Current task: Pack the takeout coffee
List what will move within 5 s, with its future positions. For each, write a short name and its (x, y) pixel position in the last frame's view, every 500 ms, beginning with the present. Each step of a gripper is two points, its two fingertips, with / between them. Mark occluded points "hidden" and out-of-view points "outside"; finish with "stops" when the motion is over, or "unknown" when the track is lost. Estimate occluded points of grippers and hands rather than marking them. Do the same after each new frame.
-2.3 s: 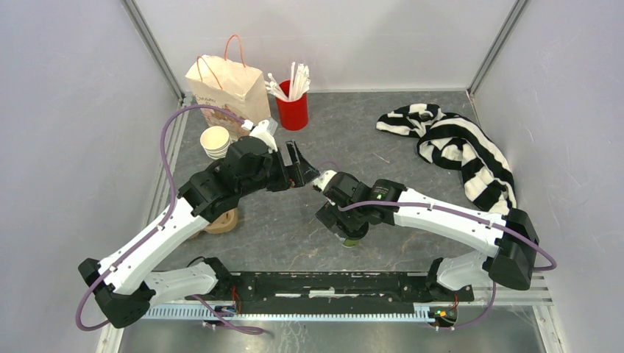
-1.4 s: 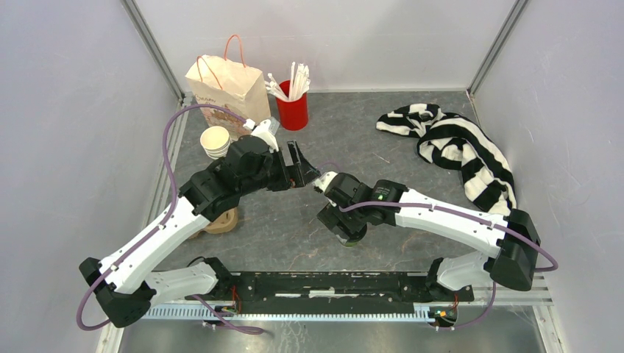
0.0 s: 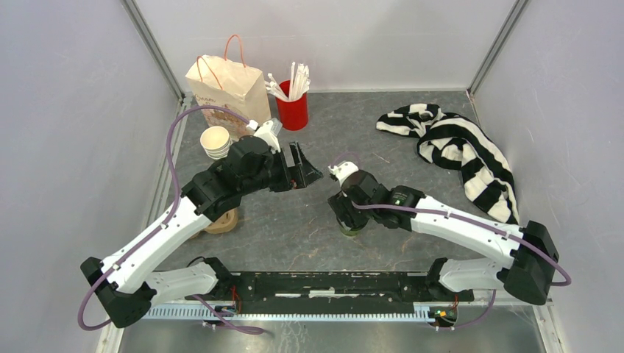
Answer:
green cup with black lid: (351, 217) (384, 190) (419, 176) (429, 175) (433, 176) stops
robot's left gripper: (298, 177)/(321, 174) (300, 179)/(322, 175) (302, 180)/(326, 176) (303, 175)/(327, 172) (303, 175)/(326, 171) (298, 172)/(322, 168) (249, 151)/(274, 141) (197, 144)/(209, 135) (200, 139)/(205, 136) (198, 141)/(204, 137) (201, 142)/(203, 141)
robot's right gripper: (343, 219)/(362, 204) (375, 182)/(399, 177) (419, 165)/(446, 168) (419, 173)/(449, 174) (420, 168)/(450, 167) (405, 171)/(433, 165) (346, 190)/(367, 176) (340, 171)/(362, 154) (356, 177)/(378, 160) stops

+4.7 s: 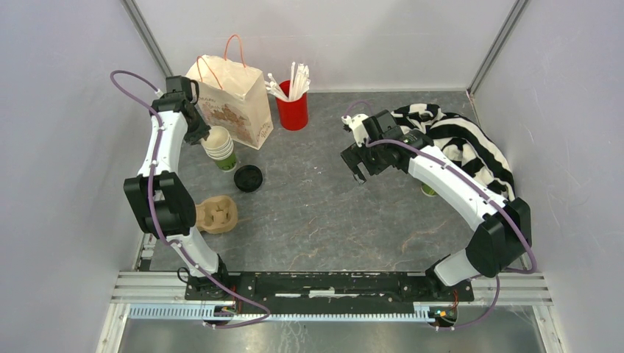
stack of paper cups: (219, 150) (221, 149) (214, 145) (212, 146) (210, 138) (215, 137) (220, 138) (224, 139) (227, 140) (229, 144) (232, 146)
open green paper cup: (217, 145) (219, 143) (213, 139) (211, 140) (208, 133) (213, 133) (217, 134) (220, 135) (223, 135) (226, 138) (229, 140)
robot's left gripper: (200, 142)/(204, 140) (202, 141)/(202, 141) (198, 140)/(198, 140) (197, 141)/(197, 141) (195, 136)/(195, 136) (199, 135)/(199, 135) (204, 135)/(204, 135) (206, 143)/(206, 143) (210, 142)/(210, 142) (213, 139)/(213, 139) (215, 144)/(215, 144)
robot's right gripper: (356, 176)/(378, 160) (357, 176)/(378, 160) (357, 177)/(378, 161) (357, 178)/(379, 162) (358, 178)/(380, 162) (358, 179)/(380, 162) (356, 180)/(377, 163) (355, 181)/(376, 164) (290, 142)/(308, 135) (242, 144)/(256, 150) (244, 142)/(252, 147)

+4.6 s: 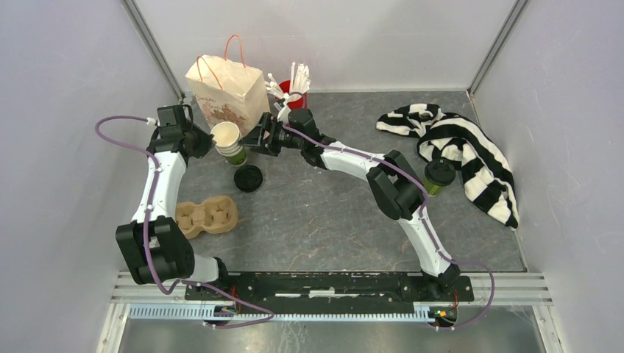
open green paper cup: (227, 139) (229, 140) (229, 140) (230, 138) (230, 140) (228, 136) (222, 122) (254, 137) (299, 175) (324, 202) (341, 220)
robot's left gripper: (214, 142)/(214, 142) (216, 144)/(216, 144) (216, 144)/(216, 144) (216, 144)/(216, 144) (217, 144)/(217, 144) (217, 143)/(217, 143) (206, 126)/(206, 126) (229, 117)/(229, 117) (306, 204)/(306, 204) (328, 214)/(328, 214) (267, 181)/(292, 174)
robot's right gripper: (240, 143)/(252, 148) (245, 145)/(253, 150) (242, 144)/(252, 151) (241, 142)/(252, 150) (243, 146)/(253, 155) (239, 141)/(249, 149) (242, 149)/(254, 156) (290, 154)/(308, 151) (366, 182)/(393, 169) (374, 185)/(402, 171) (373, 186)/(400, 171)

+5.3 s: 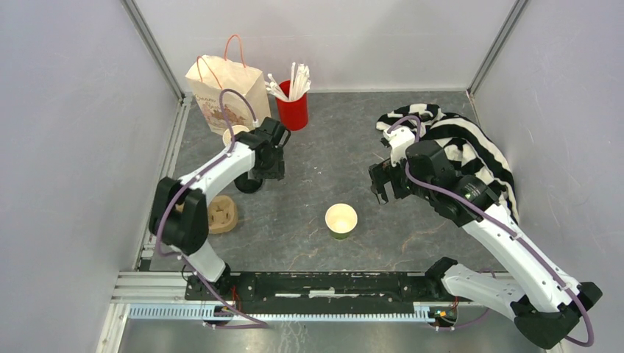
robot's left gripper: (259, 179)/(277, 178) (260, 171)/(268, 171) (258, 173)/(264, 172) (258, 175)/(262, 175) (259, 175)/(261, 175) (260, 175)/(260, 175) (259, 176)/(259, 176) (256, 171)/(257, 171) (255, 179)/(260, 179) stops

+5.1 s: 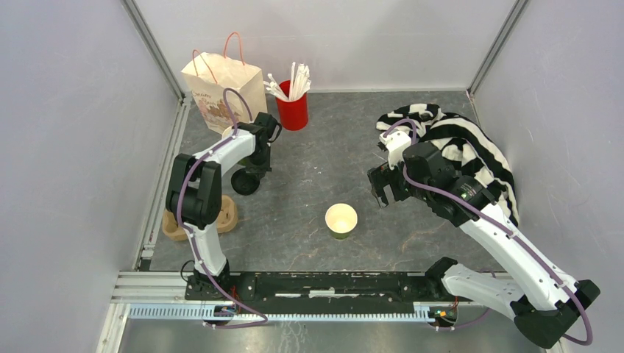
black cup lid: (245, 180) (245, 177) (259, 168) (298, 151) (309, 156) (316, 160) (318, 160) stops
robot's left gripper: (258, 178)/(258, 178) (256, 172)/(256, 172) (264, 160)/(264, 160) (299, 143)/(299, 143) (307, 148)/(307, 148) (316, 153)/(316, 153) stops
robot's right gripper: (373, 190)/(398, 174) (371, 192)/(397, 176) (370, 194)/(394, 178) (334, 166)/(352, 157) (316, 158)/(323, 160) (317, 158)/(321, 162) stops

